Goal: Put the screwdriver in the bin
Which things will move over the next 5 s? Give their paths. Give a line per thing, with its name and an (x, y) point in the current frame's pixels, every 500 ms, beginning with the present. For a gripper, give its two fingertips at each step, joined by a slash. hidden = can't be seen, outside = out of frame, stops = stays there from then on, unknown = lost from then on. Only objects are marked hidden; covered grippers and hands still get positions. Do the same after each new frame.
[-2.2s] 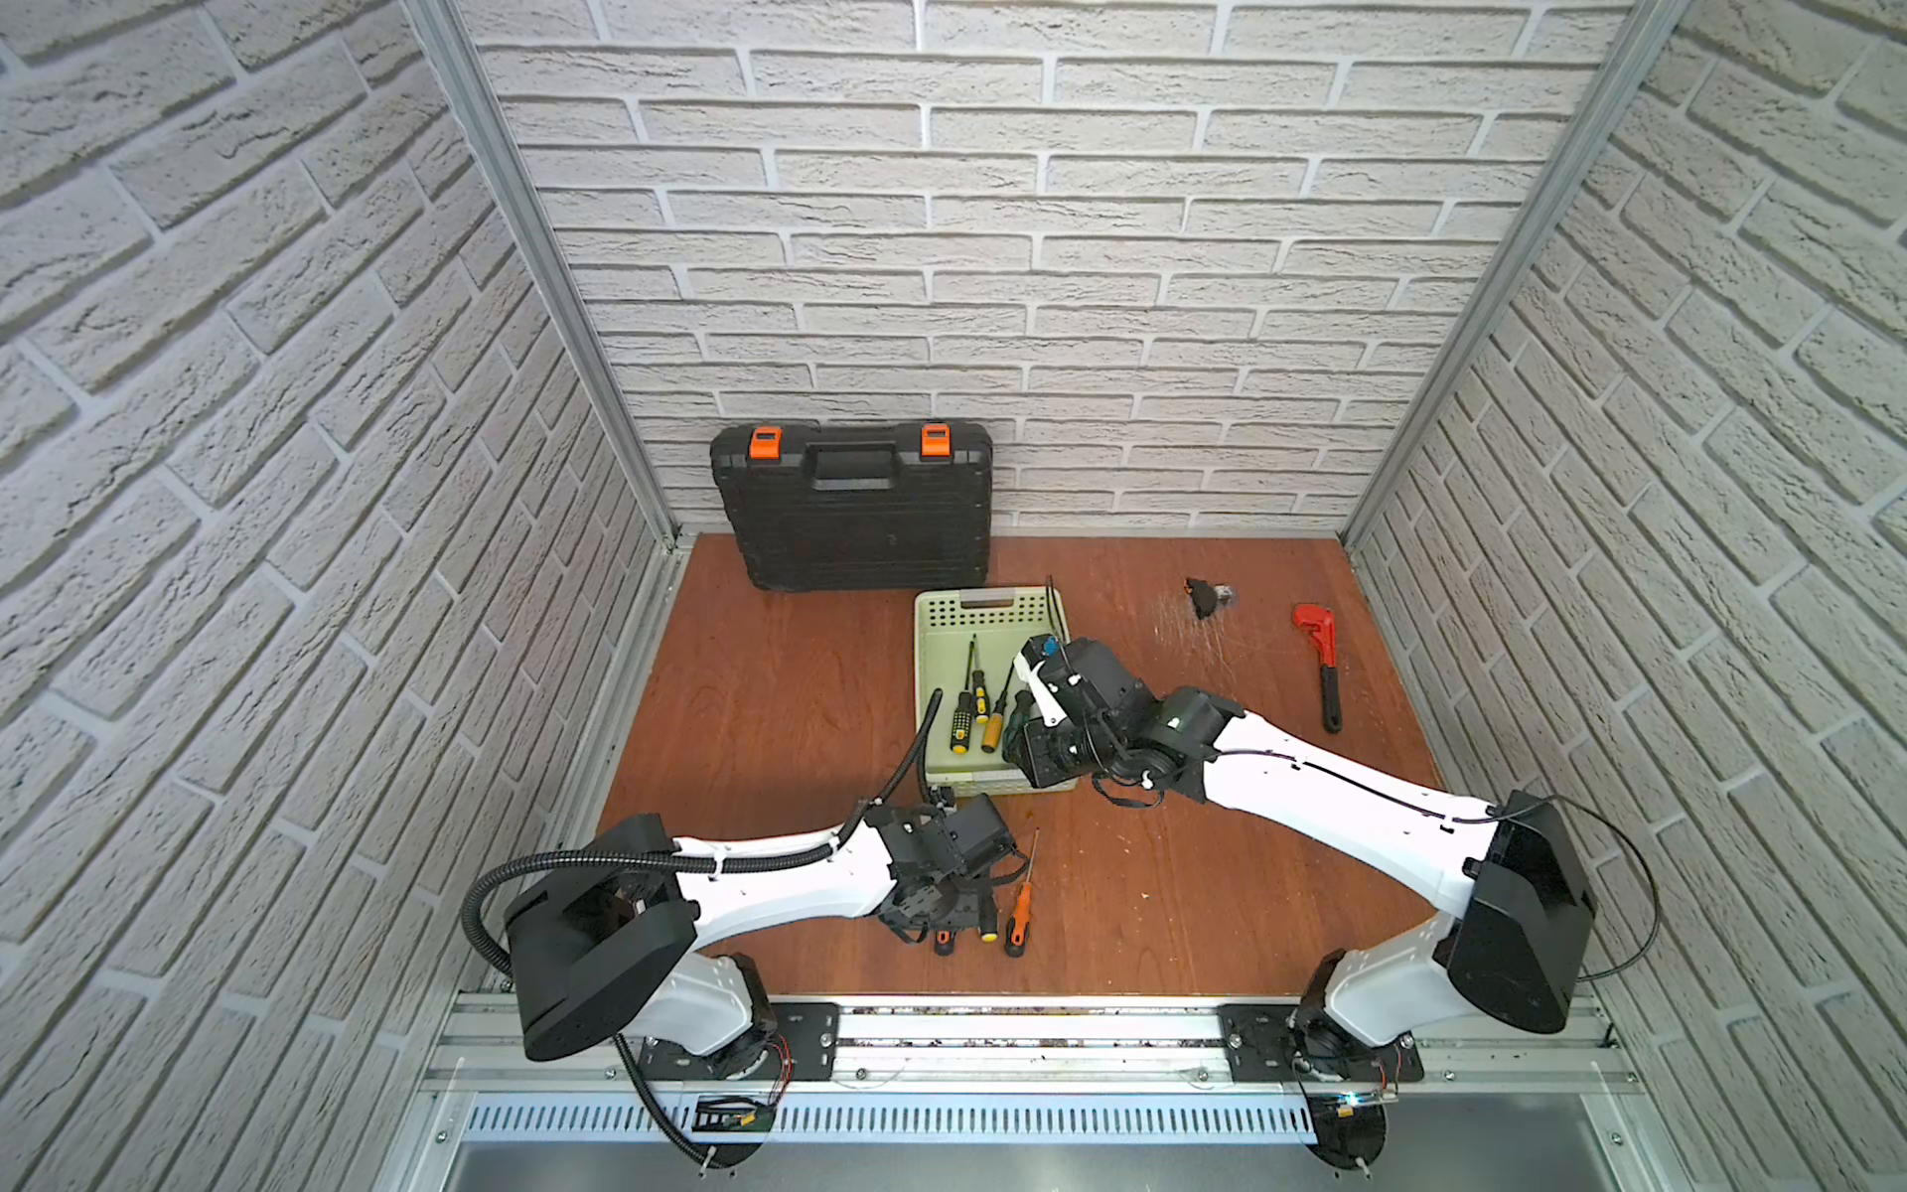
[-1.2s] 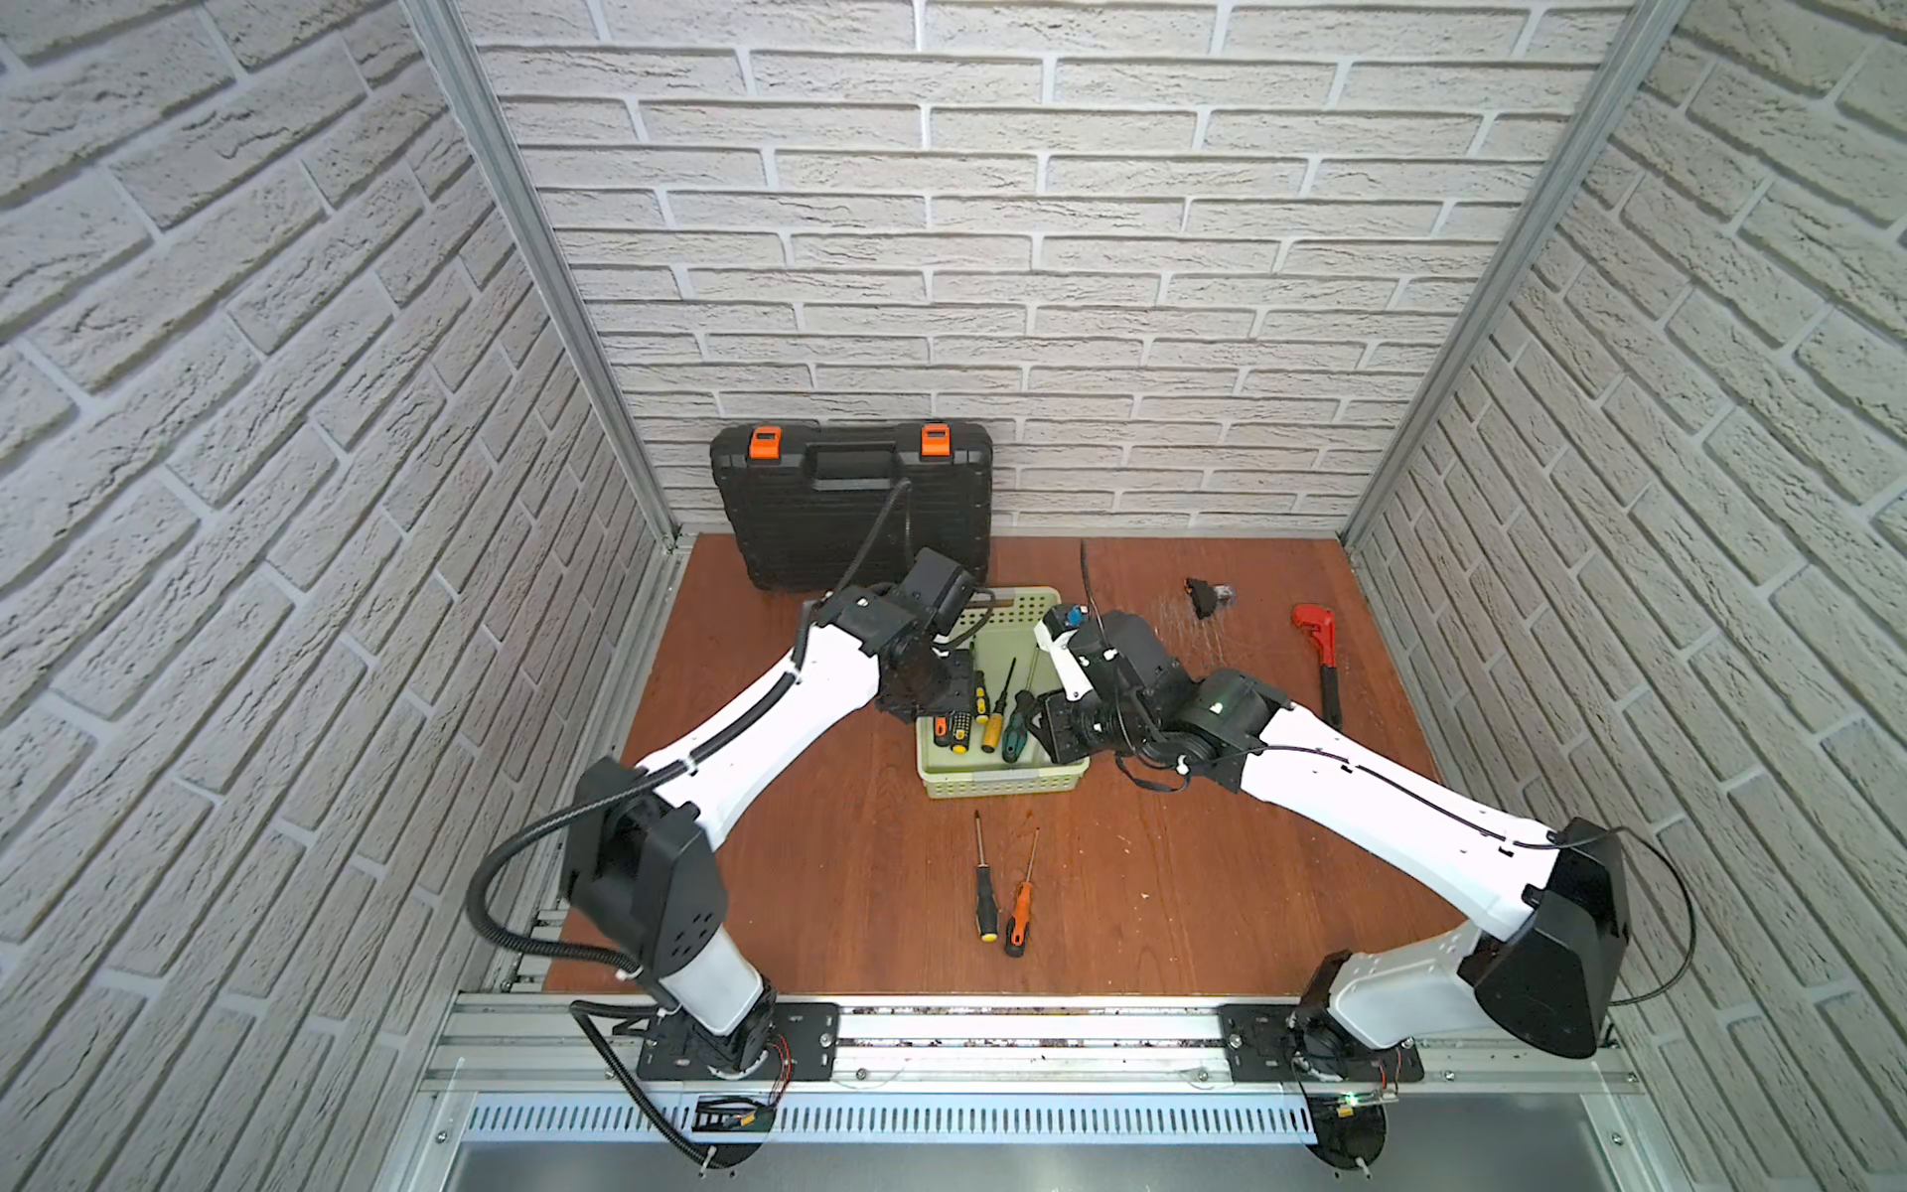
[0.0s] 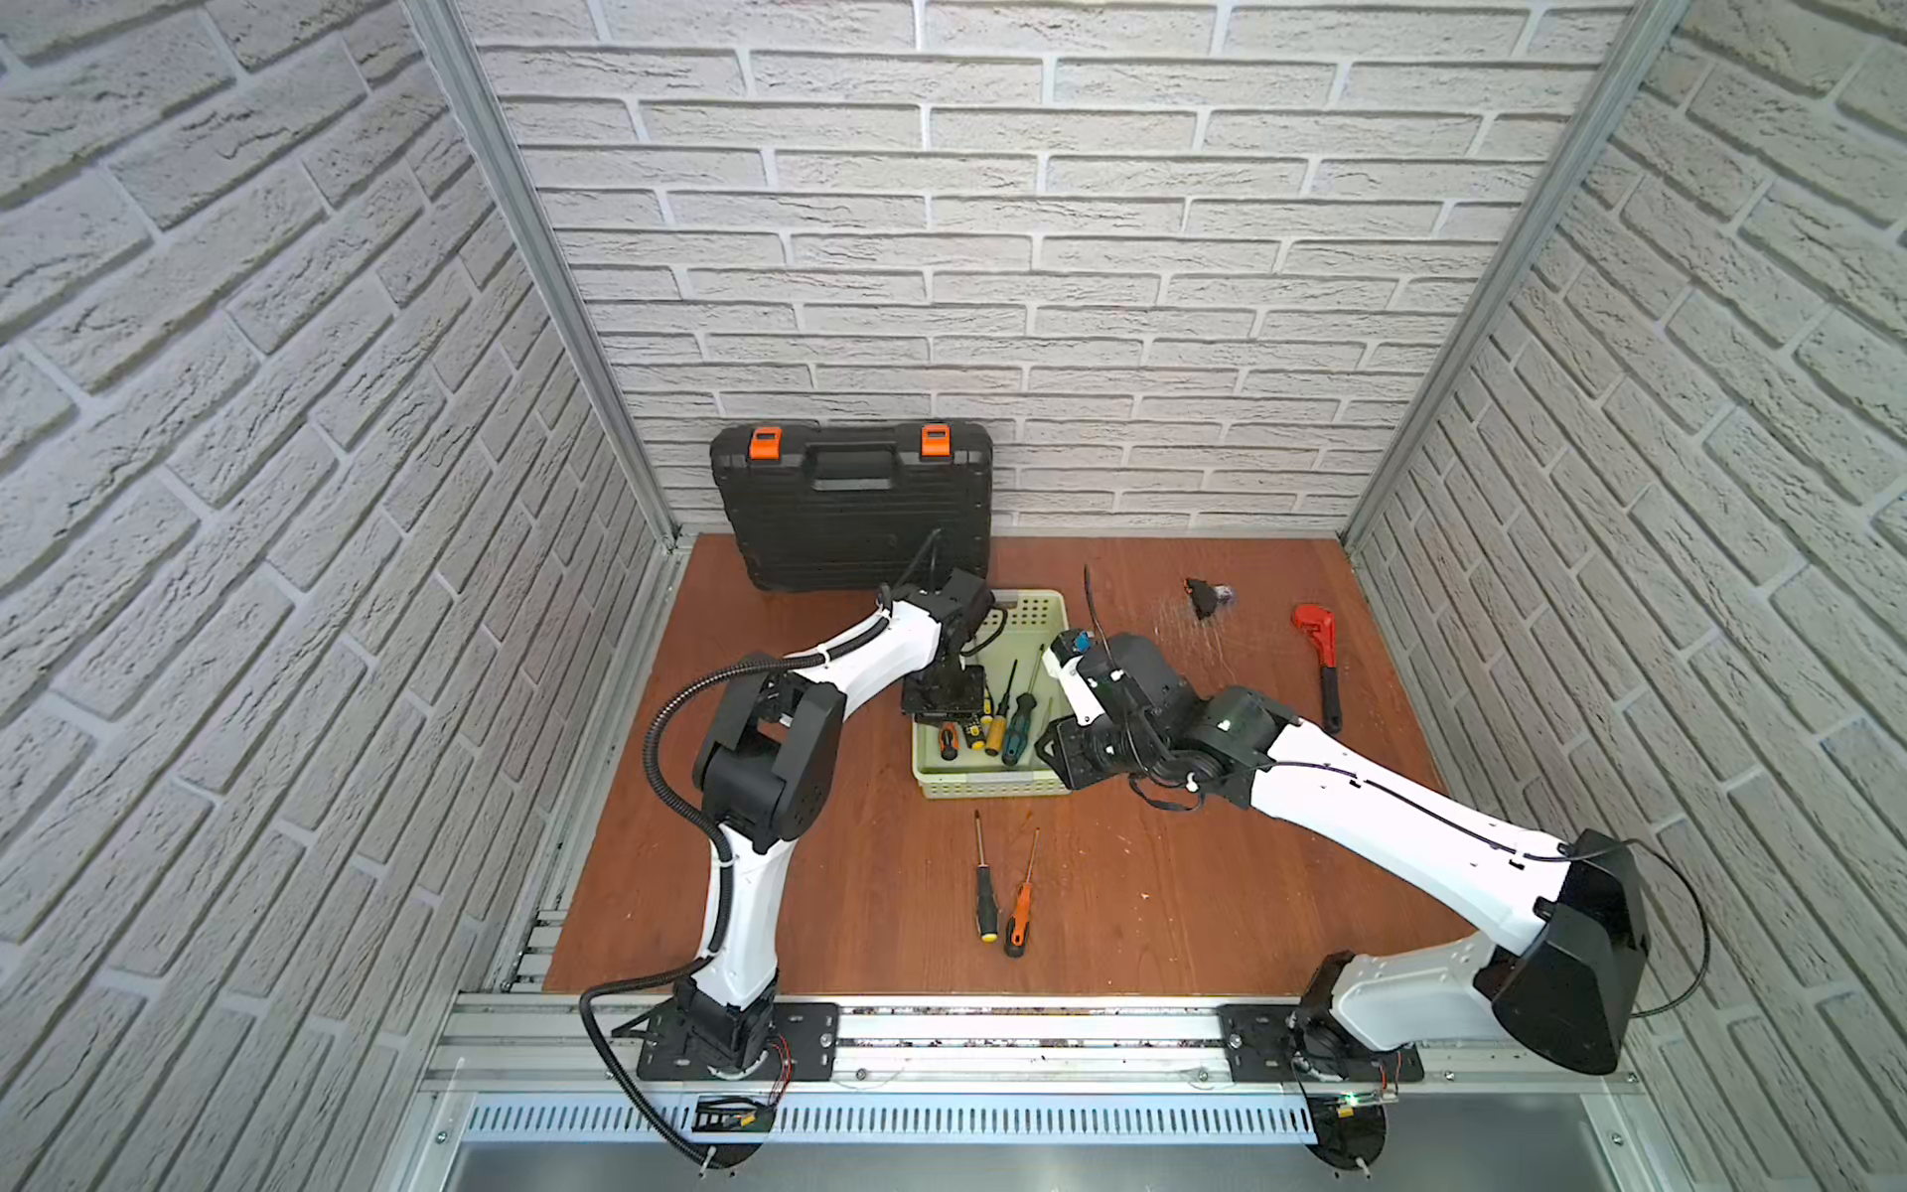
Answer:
orange-handled screwdriver: (1022, 906) (1022, 906) (1022, 906) (1022, 906) (1022, 906) (1027, 908) (1052, 911) (1045, 827) (1028, 721) (1035, 708) (1041, 710)
robot's left gripper: (942, 724)/(963, 722) (932, 694)/(959, 689) (897, 788)/(933, 784) (858, 805)/(896, 794) (853, 804)/(891, 792) (846, 804)/(884, 792) (834, 798)/(872, 784) (834, 743)/(874, 730) (833, 745)/(874, 733) (823, 757)/(865, 746) (838, 763)/(879, 752)
robot's right gripper: (1036, 746)/(1056, 739) (1040, 748)/(1061, 742) (1061, 874)/(1092, 870) (997, 909)/(1045, 907) (1002, 914)/(1041, 910) (1009, 917)/(1031, 914) (1034, 920)/(1049, 916) (1077, 919)/(1090, 910) (1009, 695)/(1022, 693) (1023, 711)/(1035, 709) (1031, 715)/(1044, 714)

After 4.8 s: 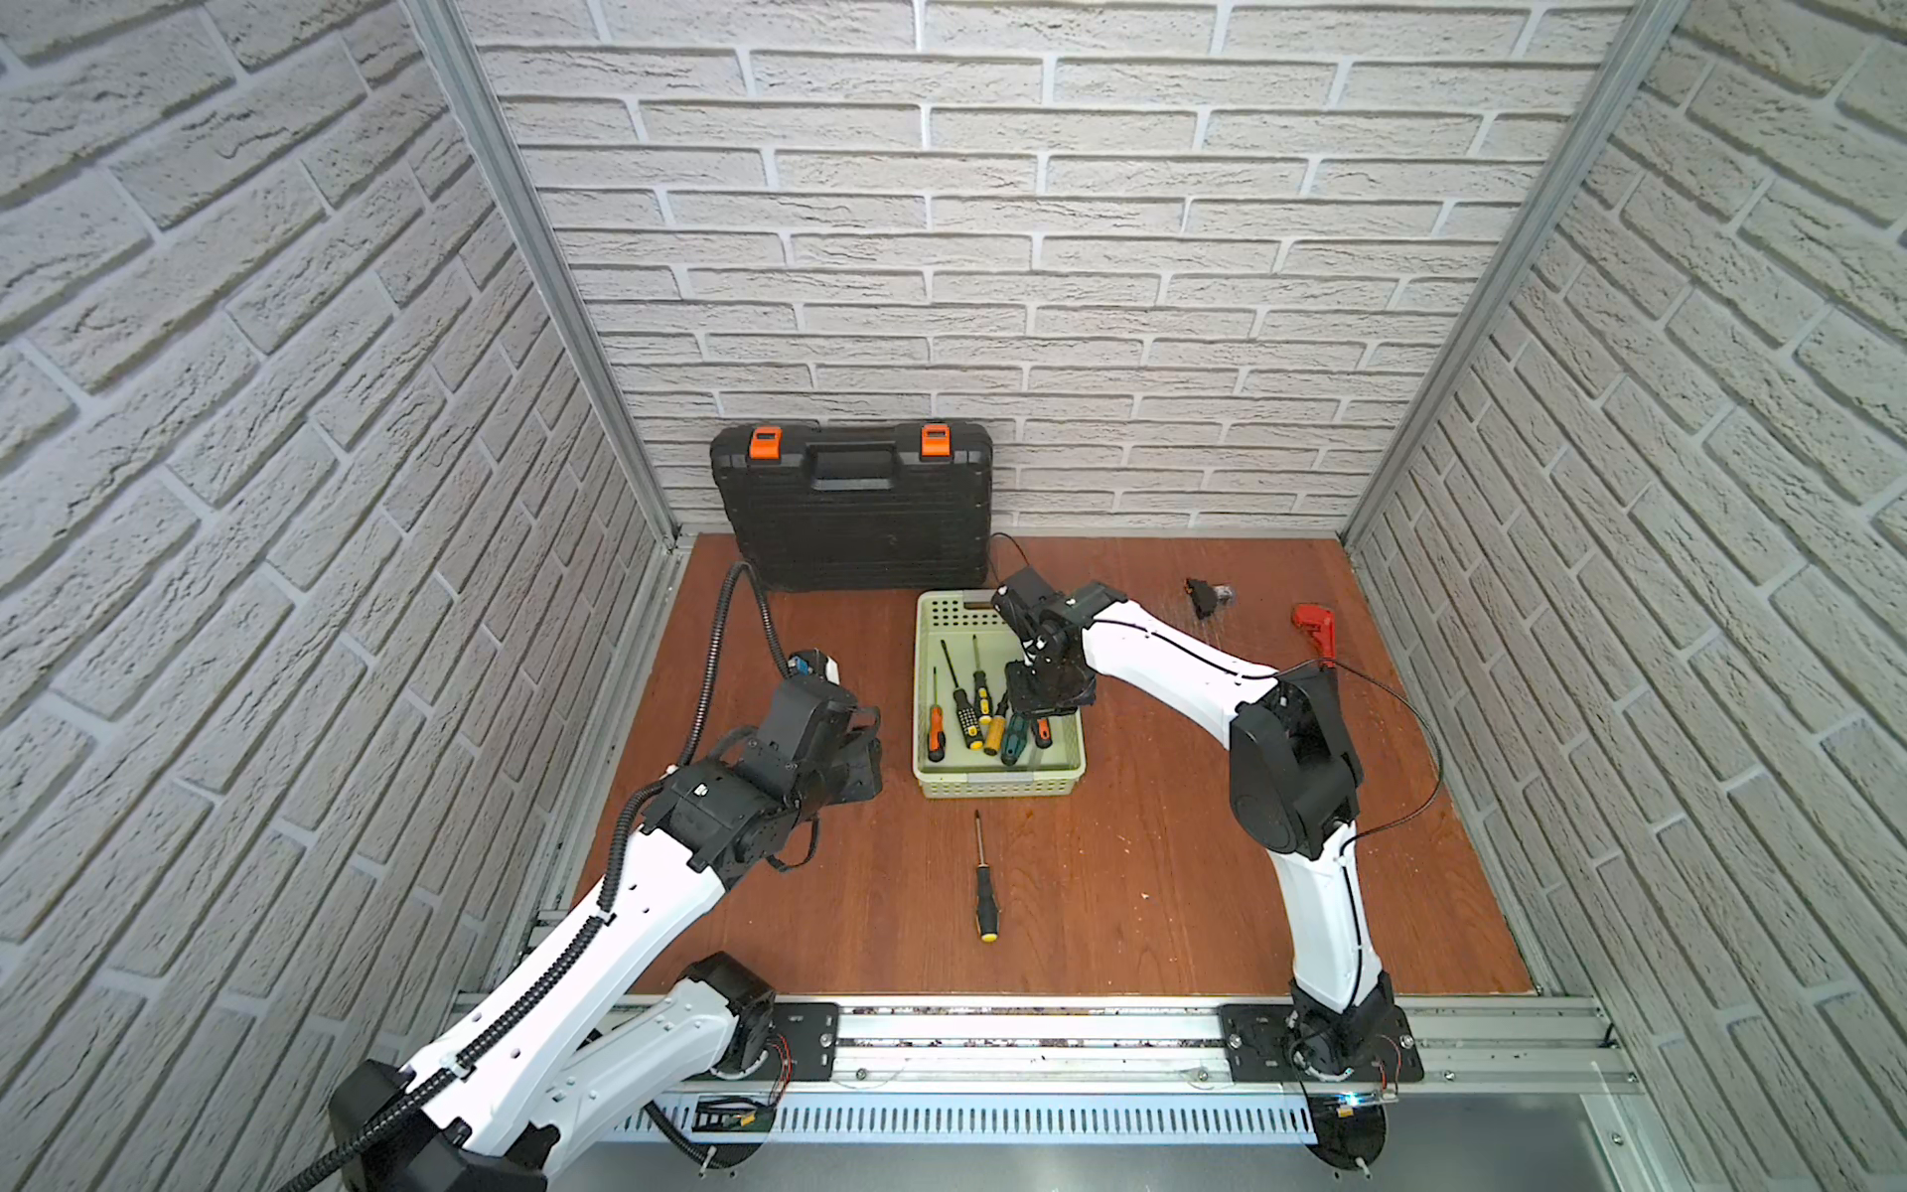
black screwdriver with yellow end: (983, 882) (983, 882) (983, 882) (983, 882) (983, 882) (983, 882) (988, 896) (994, 874) (995, 720) (976, 704) (959, 706)
robot's left gripper: (834, 757)/(875, 746) (838, 762)/(879, 751) (854, 785)/(891, 772) (917, 865)/(956, 857) (966, 894)/(1006, 890) (971, 910)/(1007, 907) (985, 920)/(1003, 919) (988, 927)/(1007, 931) (989, 726)/(1005, 724) (968, 727)/(985, 726) (949, 730)/(964, 729)
robot's right gripper: (1029, 707)/(1042, 706) (1028, 721)/(1047, 720) (1019, 699)/(1046, 698) (1012, 699)/(1036, 695) (1042, 728)/(1066, 723) (1050, 717)/(1075, 713) (1058, 731)/(1083, 727) (1091, 721)/(1116, 718) (1093, 722)/(1117, 719) (1074, 744)/(1097, 740) (1055, 740)/(1077, 736)

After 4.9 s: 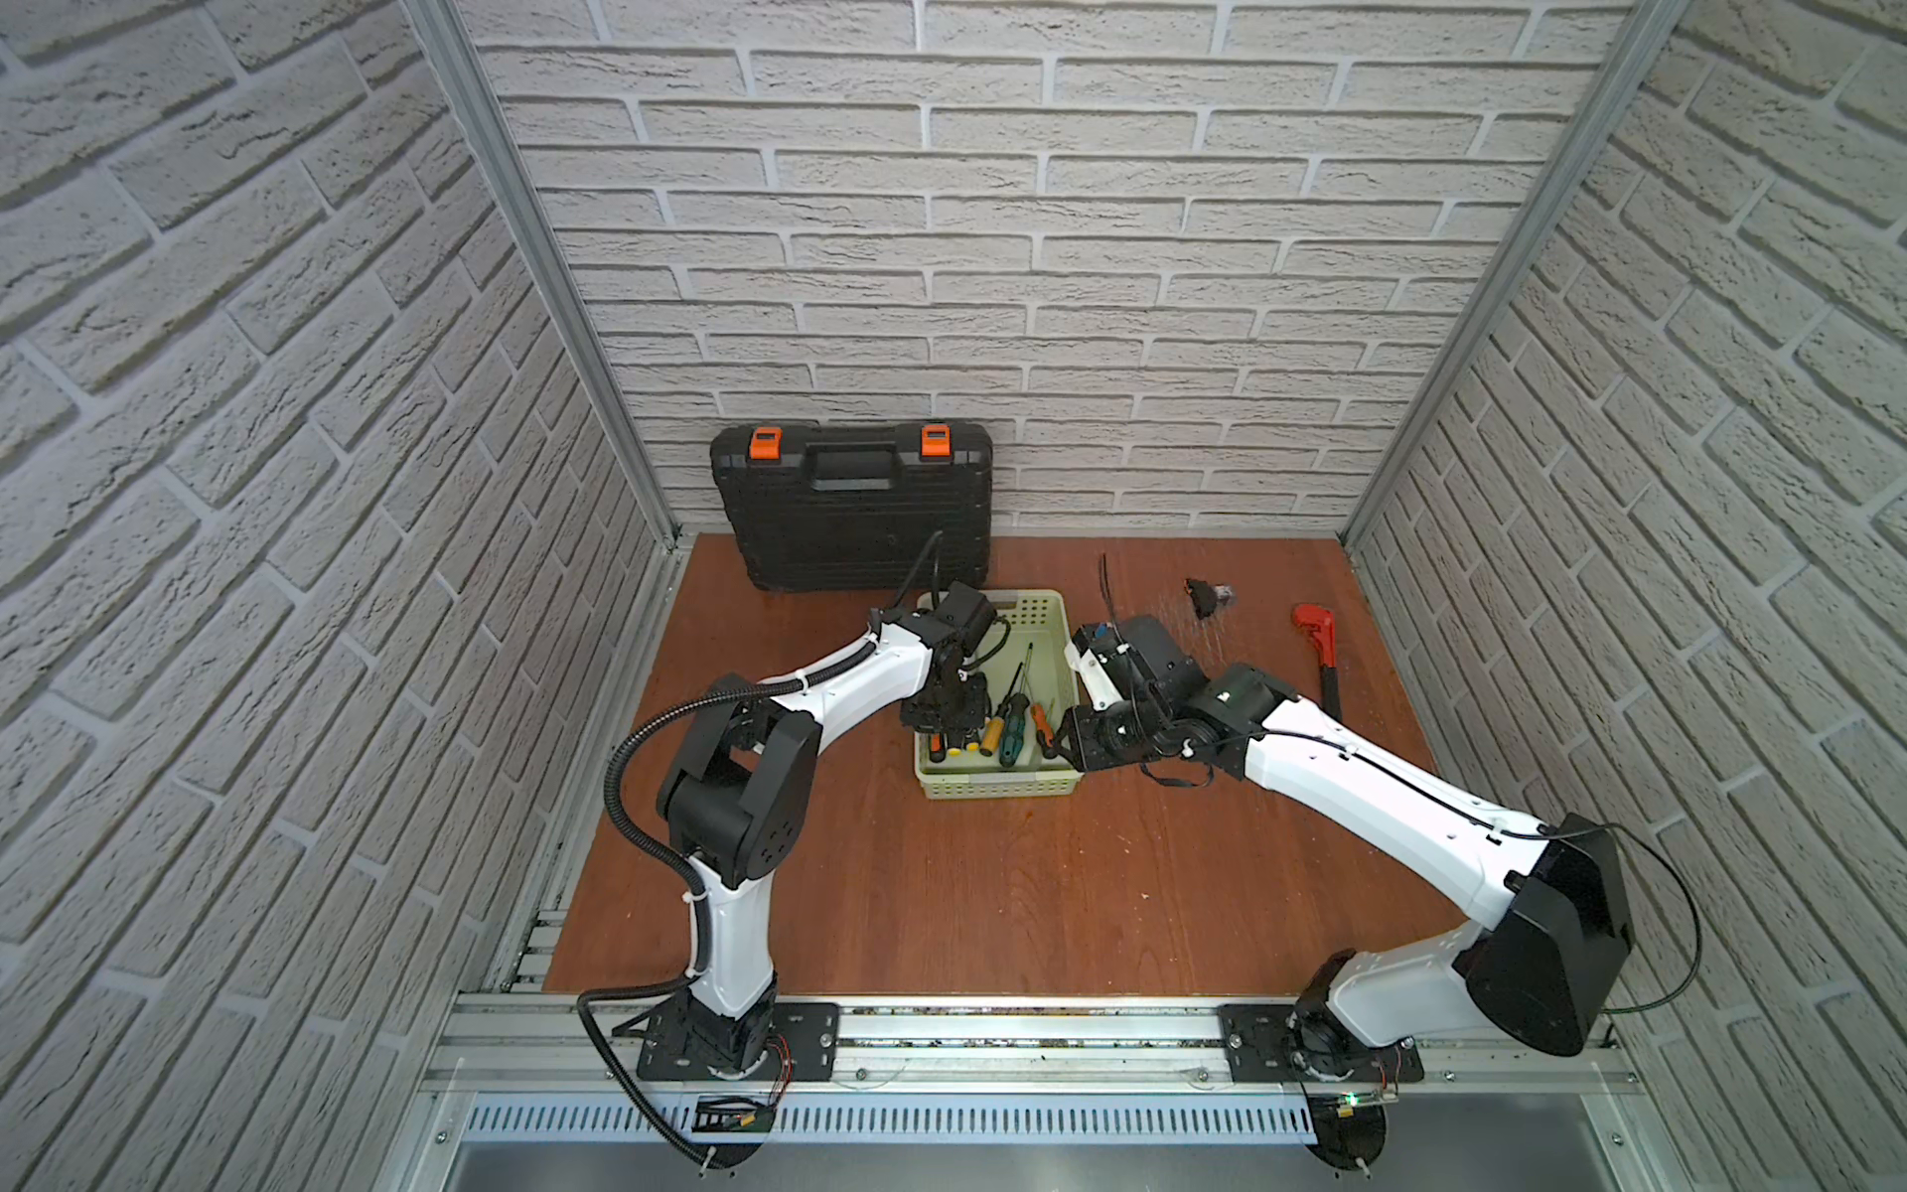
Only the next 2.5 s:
robot's left gripper: (948, 729)/(964, 728) (947, 731)/(973, 728) (935, 677)/(977, 669) (795, 687)/(870, 669) (723, 709)/(794, 694) (709, 721)/(778, 705)
robot's right gripper: (1055, 739)/(1077, 736) (1051, 738)/(1073, 734) (1056, 729)/(1079, 725) (1127, 641)/(1190, 626) (1212, 676)/(1291, 672) (1197, 709)/(1266, 707)

